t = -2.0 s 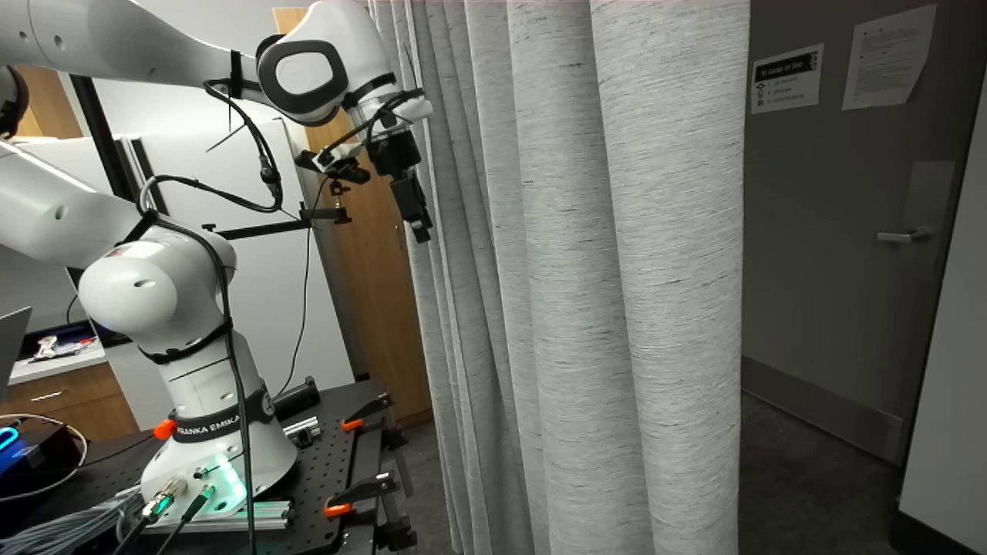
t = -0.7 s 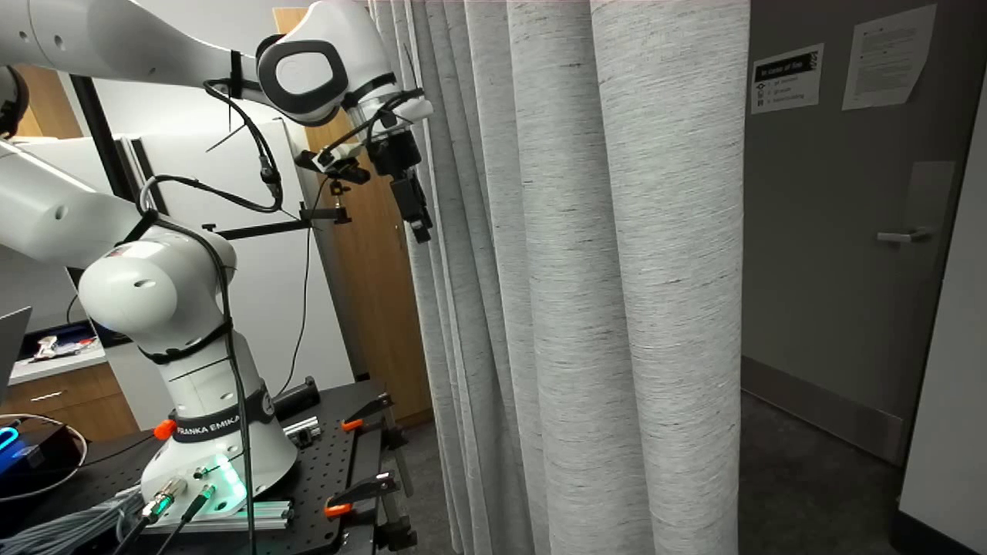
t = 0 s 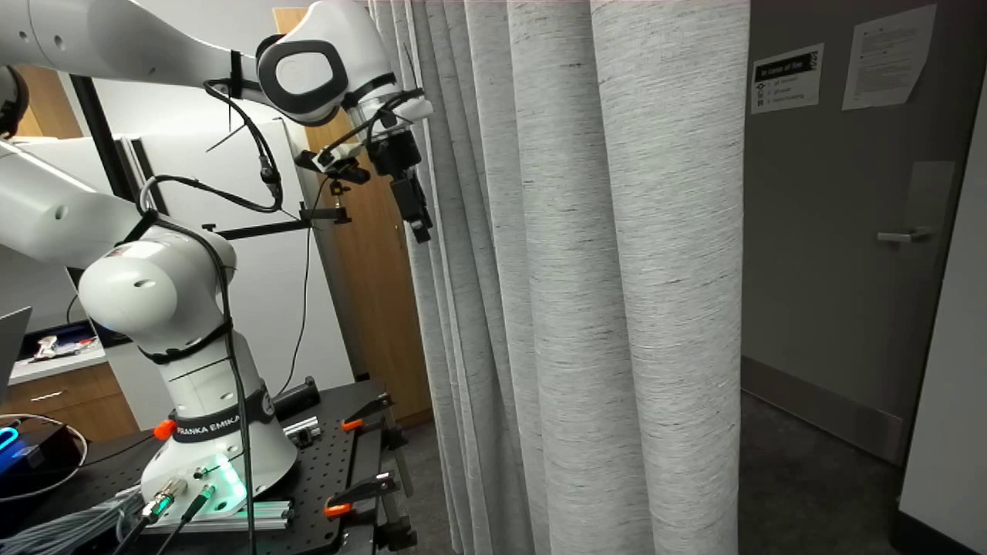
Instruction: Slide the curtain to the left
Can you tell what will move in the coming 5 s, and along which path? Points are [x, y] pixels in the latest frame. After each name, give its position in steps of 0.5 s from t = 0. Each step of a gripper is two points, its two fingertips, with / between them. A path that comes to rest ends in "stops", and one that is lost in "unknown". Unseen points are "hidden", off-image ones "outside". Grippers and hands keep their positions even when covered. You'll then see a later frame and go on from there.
gripper: [425, 240]/[428, 229] [425, 240]/[428, 229] [425, 240]/[428, 229] [428, 237]/[431, 226] [442, 217]/[450, 208] [446, 189]/[464, 181] [447, 191]/[465, 182] [450, 173]/[478, 166] [492, 130]/[514, 132] [497, 133]/[518, 134] [534, 118]/[546, 124]

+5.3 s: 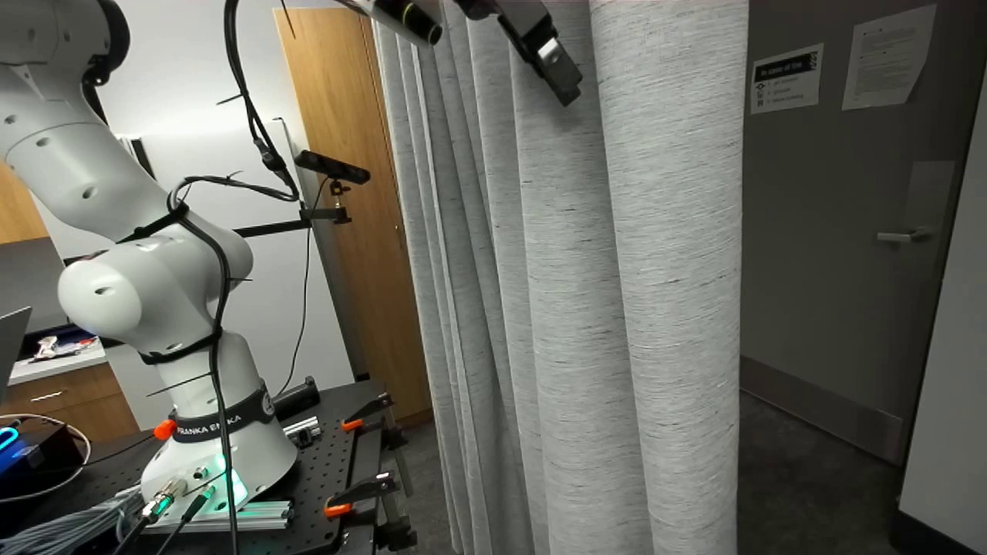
light grey curtain: [580, 265] [580, 265] [583, 265] [586, 265] [592, 264] [596, 264] [590, 265] [563, 269] [536, 271] [521, 272] [521, 275]
gripper: [571, 86]/[572, 100] outside/[623, 32] outside/[630, 12] outside outside outside outside [611, 21]/[610, 21] [573, 31]/[572, 32] [542, 38]/[542, 39] [534, 41]/[533, 41]

